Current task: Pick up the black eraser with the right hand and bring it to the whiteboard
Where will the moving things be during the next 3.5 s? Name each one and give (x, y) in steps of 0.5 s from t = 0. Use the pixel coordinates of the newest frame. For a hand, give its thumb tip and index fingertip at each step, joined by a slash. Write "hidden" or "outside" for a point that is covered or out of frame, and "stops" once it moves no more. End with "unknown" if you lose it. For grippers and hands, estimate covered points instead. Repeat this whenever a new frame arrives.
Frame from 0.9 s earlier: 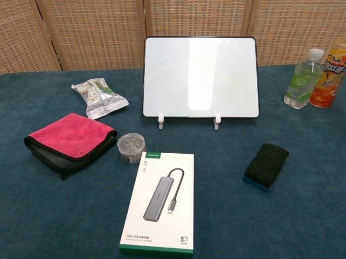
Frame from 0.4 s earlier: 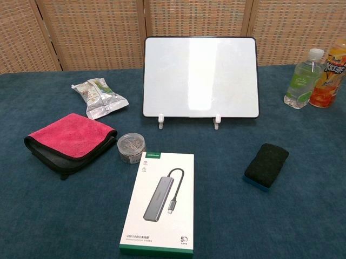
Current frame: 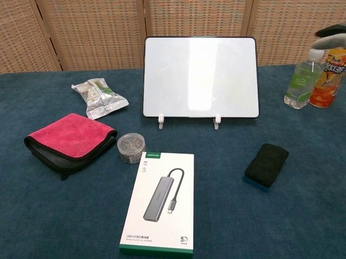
black eraser with blue base: (266, 167) (266, 167) (266, 167) (261, 159) (249, 131) (232, 74) (218, 58) (212, 67)
right robot hand: (345, 89)/(314, 46) (302, 169)/(236, 127) (282, 179)/(221, 148) (269, 174)/(233, 156) (251, 144)/(228, 124) (227, 84)/(213, 63) (209, 68)/(199, 47) (204, 76)/(188, 43)

